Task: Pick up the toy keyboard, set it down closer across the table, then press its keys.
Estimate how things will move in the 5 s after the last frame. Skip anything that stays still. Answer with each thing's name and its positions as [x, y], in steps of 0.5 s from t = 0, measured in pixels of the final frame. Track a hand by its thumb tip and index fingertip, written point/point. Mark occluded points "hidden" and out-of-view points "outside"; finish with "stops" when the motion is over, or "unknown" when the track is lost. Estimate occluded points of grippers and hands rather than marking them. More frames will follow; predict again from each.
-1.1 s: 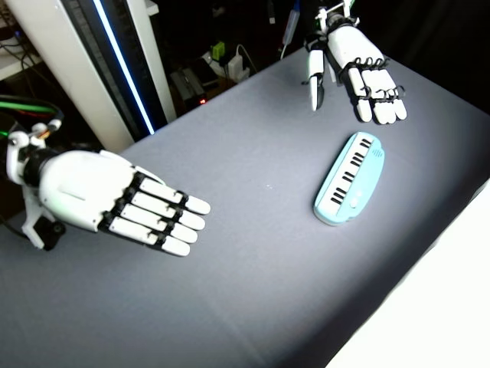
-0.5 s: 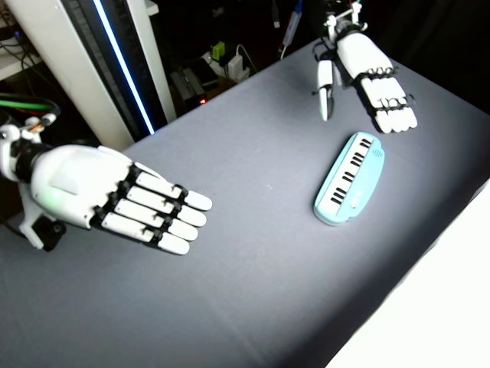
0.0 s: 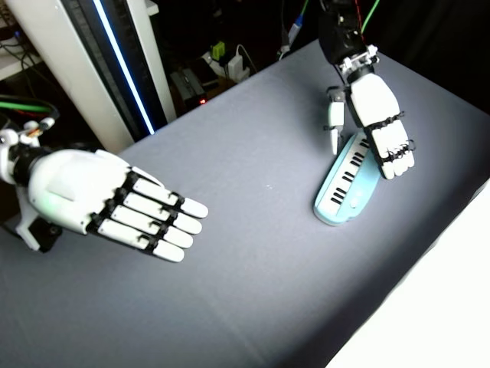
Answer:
light blue toy keyboard: [349, 179] [349, 179] [348, 177] [343, 172] [335, 166] [315, 173] [270, 197] [243, 217] [244, 224] stops
left white robot hand: [165, 189]/[207, 212] [162, 191]/[206, 214] [162, 192]/[205, 215] [162, 192]/[204, 215] [162, 192]/[204, 215] [162, 192]/[204, 214] [162, 192]/[204, 213] [161, 189]/[203, 213] [163, 180]/[204, 207] [174, 183]/[219, 207] [188, 196]/[241, 225]
right white robot hand: [335, 154]/[389, 179] [322, 160]/[382, 193] [316, 157]/[377, 195] [318, 156]/[373, 191] [312, 153]/[361, 186] [302, 156]/[341, 191] [267, 175]/[295, 218] [247, 183]/[277, 227] [267, 165]/[319, 206] [324, 130]/[372, 139] [340, 109]/[403, 103]

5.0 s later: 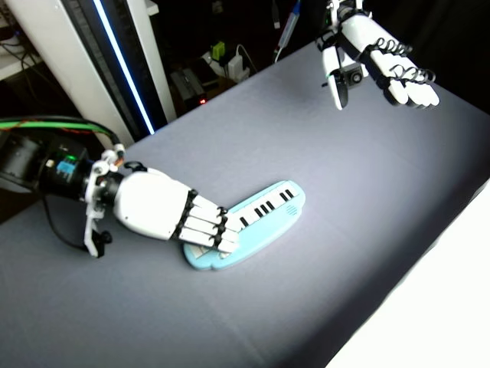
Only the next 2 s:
left white robot hand: [188, 196]/[241, 225] [186, 189]/[240, 209] [177, 194]/[231, 227] [173, 188]/[225, 211] [165, 168]/[218, 178]
right white robot hand: [340, 109]/[403, 103] [341, 107]/[404, 101] [343, 107]/[407, 99] [340, 104]/[404, 95] [336, 100]/[398, 90]

